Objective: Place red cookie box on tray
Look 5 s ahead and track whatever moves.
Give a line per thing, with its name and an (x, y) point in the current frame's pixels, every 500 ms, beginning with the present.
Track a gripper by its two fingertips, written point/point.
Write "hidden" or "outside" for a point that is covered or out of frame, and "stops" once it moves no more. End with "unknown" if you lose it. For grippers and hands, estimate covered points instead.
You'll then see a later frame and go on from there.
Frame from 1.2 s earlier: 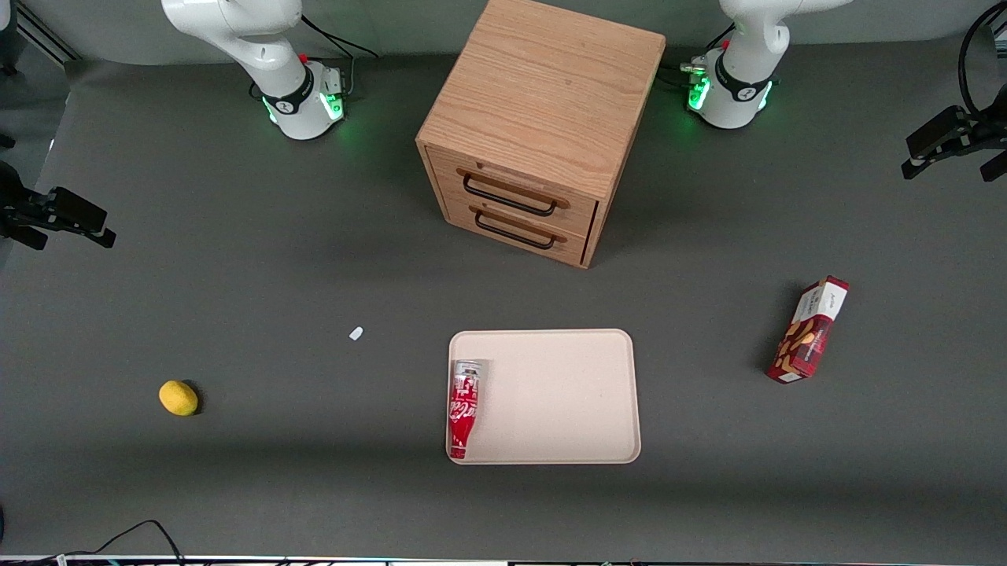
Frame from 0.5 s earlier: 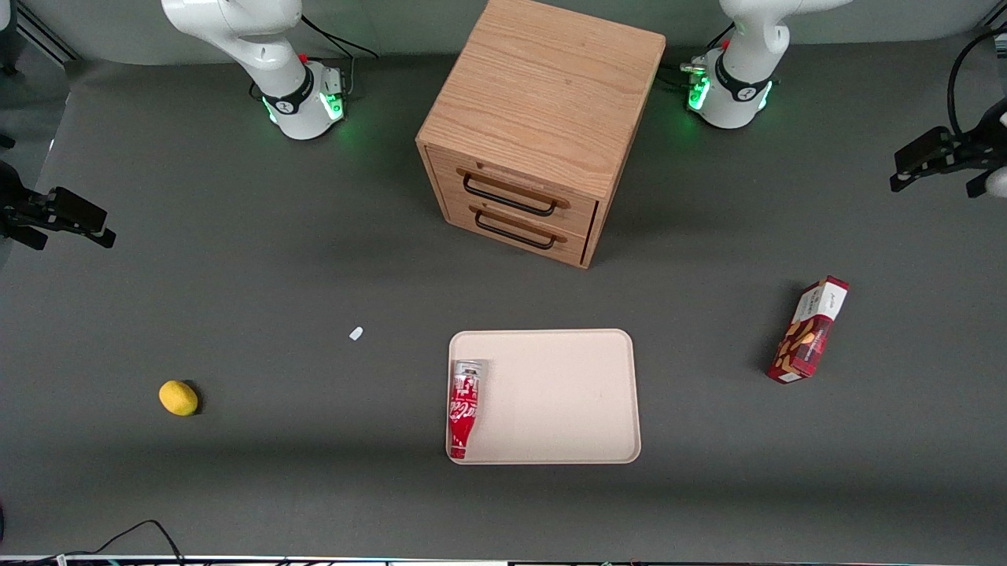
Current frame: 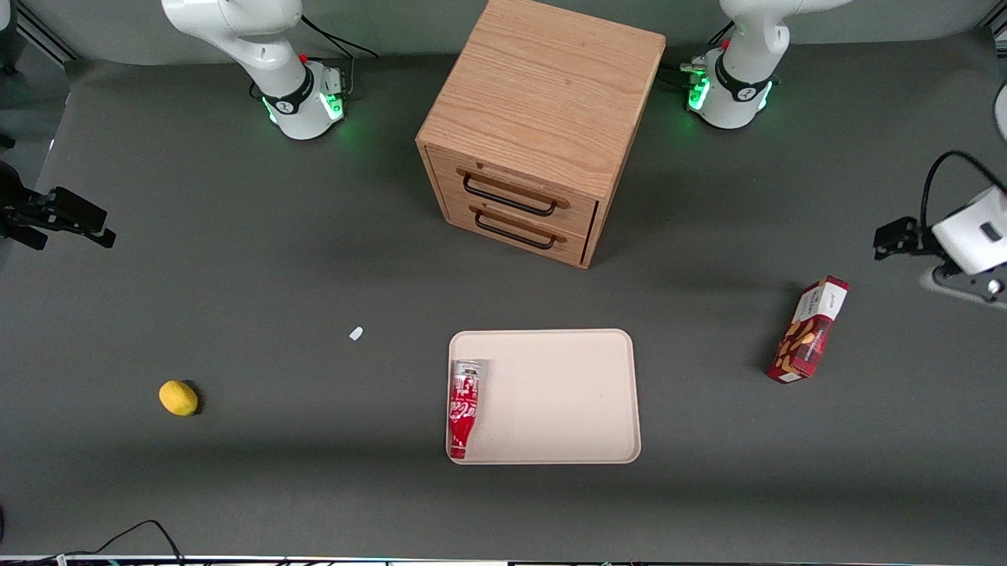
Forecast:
red cookie box: (809, 330) (809, 330) (809, 330) (812, 329) (829, 321) (846, 313) (807, 323) (720, 348) (632, 372) (623, 381) (625, 384)
gripper: (880, 256)/(945, 272) (837, 311)/(888, 334) (805, 317)/(848, 342) (798, 322)/(826, 339) (806, 330)/(813, 334) (843, 318)/(850, 320) (815, 304)/(824, 305) (680, 348)/(687, 348) (615, 376)/(621, 376) (619, 383)/(625, 383) (608, 390)/(639, 389)

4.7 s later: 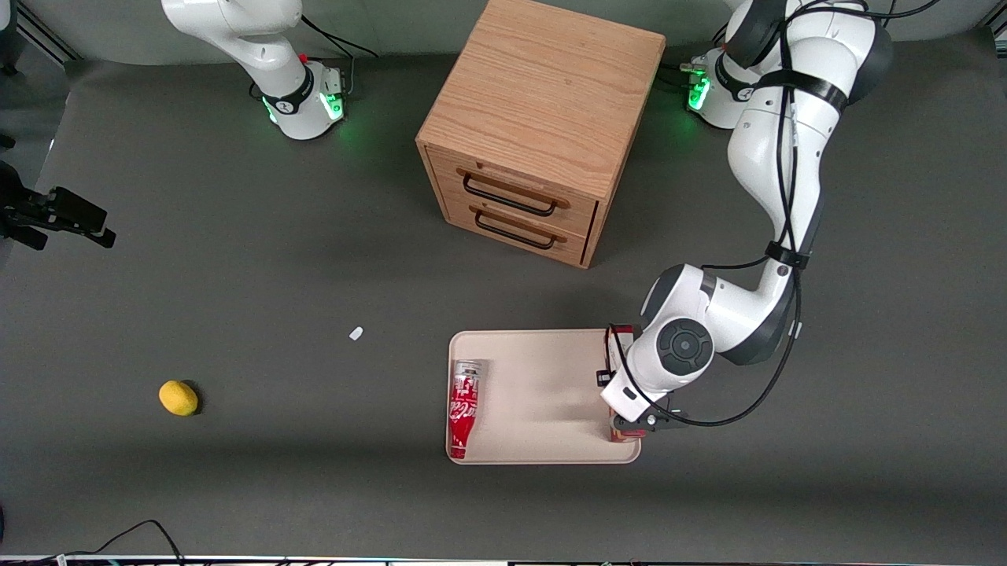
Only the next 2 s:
gripper: (620, 384)/(627, 384) (604, 391)/(645, 389) (606, 394)/(653, 392) (693, 374)/(747, 367) (830, 283)/(895, 279)

